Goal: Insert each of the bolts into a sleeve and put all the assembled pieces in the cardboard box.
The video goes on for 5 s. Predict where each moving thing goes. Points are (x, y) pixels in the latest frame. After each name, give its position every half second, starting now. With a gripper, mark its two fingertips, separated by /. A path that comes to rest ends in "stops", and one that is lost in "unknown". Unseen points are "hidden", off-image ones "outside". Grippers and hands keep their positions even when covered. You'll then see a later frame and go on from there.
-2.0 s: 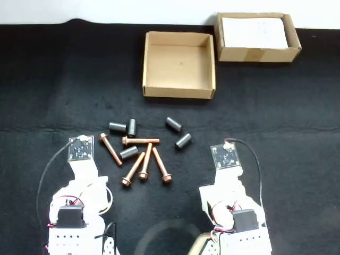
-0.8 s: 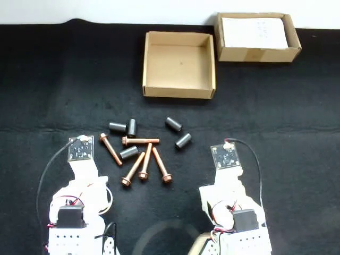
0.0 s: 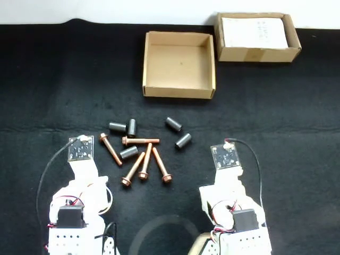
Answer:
left gripper: (84, 188)/(90, 188) (84, 188)/(90, 188) (84, 188)/(90, 188) (85, 172)/(95, 171) (81, 149)/(106, 144) (79, 148)/(112, 145) (83, 163)/(116, 159) (88, 178)/(118, 174) (89, 183)/(120, 178) (90, 187)/(120, 181) (91, 202)/(120, 197)
right gripper: (215, 193)/(222, 192) (215, 193)/(222, 192) (215, 193)/(222, 192) (203, 165)/(210, 166) (208, 137)/(224, 134) (211, 132)/(232, 132) (207, 132)/(229, 134) (189, 135)/(210, 137) (178, 141)/(197, 142) (178, 143)/(195, 144) (184, 140)/(193, 143)

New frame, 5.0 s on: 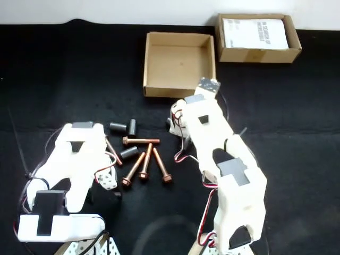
dark metal sleeve: (129, 152) (129, 152) (129, 152) hidden (129, 152) (127, 149) (126, 156) (122, 159) (119, 160) (116, 161) (115, 161)
copper flange bolt: (140, 141) (140, 141) (140, 141) hidden (140, 141) (140, 140) (140, 141) (134, 143) (132, 145) (131, 149) (133, 149)
copper flange bolt: (110, 149) (110, 149) (110, 149) (110, 149) (110, 149) (110, 149) (110, 150) (107, 151) (105, 151) (103, 152) (103, 152)
copper flange bolt: (133, 170) (133, 170) (133, 170) (133, 170) (133, 170) (133, 170) (133, 170) (129, 176) (127, 181) (127, 184) (126, 186)
copper flange bolt: (146, 162) (146, 162) (146, 162) (146, 162) (146, 162) (146, 162) (146, 163) (141, 172) (137, 177) (135, 182) (134, 183)
copper flange bolt: (161, 166) (161, 166) (161, 166) (161, 166) (161, 166) (161, 166) (161, 166) (160, 168) (164, 168) (168, 167) (170, 167)
left gripper: (91, 202)/(120, 197) (89, 183)/(119, 177) (101, 158)/(131, 153) (128, 168)/(157, 168) (129, 158)/(159, 147) (128, 149)/(152, 132) (127, 152)/(148, 137) (127, 156)/(146, 144) (127, 155)/(152, 144) (127, 151)/(159, 143) (128, 147)/(159, 140)
right gripper: (184, 140)/(193, 143) (180, 129)/(190, 131) (185, 100)/(196, 100) (193, 114)/(204, 114) (194, 122)/(205, 122) (194, 123)/(205, 123) (194, 123)/(205, 123) (193, 128)/(205, 128) (193, 130)/(204, 130) (193, 130)/(204, 130) (195, 129)/(207, 129)

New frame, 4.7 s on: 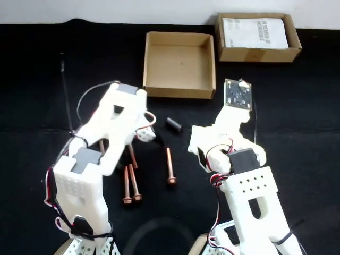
dark metal sleeve: hidden hidden hidden hidden (214, 111) (213, 132) (200, 133) (192, 133) (187, 134) hidden hidden
copper flange bolt: (131, 150) (134, 148) (135, 148) (130, 148) (125, 142) (123, 119) (138, 116) (158, 112) (182, 119) (186, 119) (187, 121)
left gripper: (127, 150)/(163, 143) (129, 145)/(156, 138) (128, 140)/(148, 135) (124, 136)/(137, 133) (119, 127)/(127, 126) (117, 104)/(126, 103) (131, 103)/(142, 103) (147, 101)/(159, 102) (174, 106)/(186, 109) (180, 106)/(192, 109) (180, 108)/(192, 111)
right gripper: (193, 131)/(204, 131) (197, 128)/(208, 128) (201, 123)/(212, 123) (204, 111)/(216, 112) (206, 108)/(219, 108) (205, 128)/(219, 128) (193, 130)/(206, 128) (184, 130)/(197, 127) (180, 132)/(192, 129) stops

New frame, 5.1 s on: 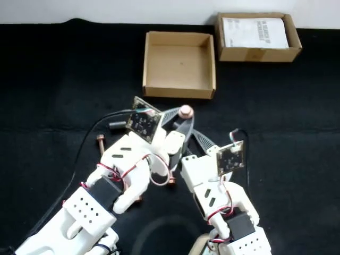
dark metal sleeve: hidden hidden (192, 133) (193, 140) (195, 144) (195, 131) hidden hidden hidden hidden hidden
copper flange bolt: (187, 122) (189, 127) (192, 133) (193, 141) (195, 145) (195, 132) (190, 104) hidden hidden hidden hidden
left gripper: (180, 108)/(192, 112) (178, 116)/(198, 124) (175, 123)/(204, 137) (130, 118)/(146, 125) (86, 123)/(90, 123) (77, 138)/(81, 138) (73, 145)/(78, 145) (70, 147)/(75, 147) stops
right gripper: (180, 132)/(192, 130) (182, 130)/(195, 128) (184, 128)/(198, 126) (185, 135)/(199, 133) (187, 140)/(201, 137) (187, 128)/(201, 125) (183, 102)/(196, 99) (179, 78)/(190, 76) (175, 62)/(185, 60) (172, 54)/(187, 55) (171, 53)/(188, 53)

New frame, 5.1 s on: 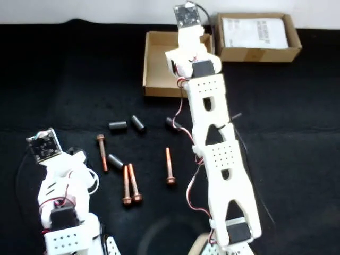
copper flange bolt: (170, 167) (170, 167) (170, 167) (170, 167) (170, 167) (170, 167) (170, 167) hidden (196, 163) (198, 162) hidden
left gripper: (71, 148)/(75, 148) (71, 148)/(75, 148) (72, 150)/(76, 149) (86, 169)/(93, 169) (111, 167)/(122, 172) (136, 165)/(151, 175) (150, 165)/(167, 177) (164, 167)/(178, 184) (182, 165)/(190, 178) (191, 161)/(198, 169) (194, 163)/(201, 176)
right gripper: (171, 53)/(189, 53) (177, 47)/(201, 45) (219, 17)/(250, 17) (239, 82)/(272, 78) (254, 118)/(275, 116) (269, 155)/(278, 154) (282, 173)/(286, 173) (286, 175)/(291, 175) (288, 176)/(293, 177) (291, 178)/(296, 178) (292, 177)/(296, 177)

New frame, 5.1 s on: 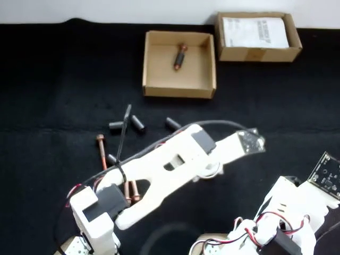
copper flange bolt: hidden hidden (199, 162) (197, 163) (194, 165) (192, 167) (190, 168) hidden hidden hidden (211, 148)
left gripper: (194, 164)/(201, 177) (194, 161)/(203, 174) (197, 160)/(205, 169) (194, 161)/(205, 170) (188, 160)/(198, 173) (182, 159)/(191, 176) (179, 160)/(187, 179) (182, 163)/(188, 182) (194, 162)/(199, 179) (209, 146)/(215, 160) (203, 121)/(209, 137)
right gripper: (292, 176)/(296, 177) (292, 176)/(296, 177) (297, 171)/(302, 172) (294, 173)/(299, 174) (292, 174)/(297, 175) (291, 175)/(295, 176) (290, 175)/(295, 176) (292, 173)/(297, 174) stops

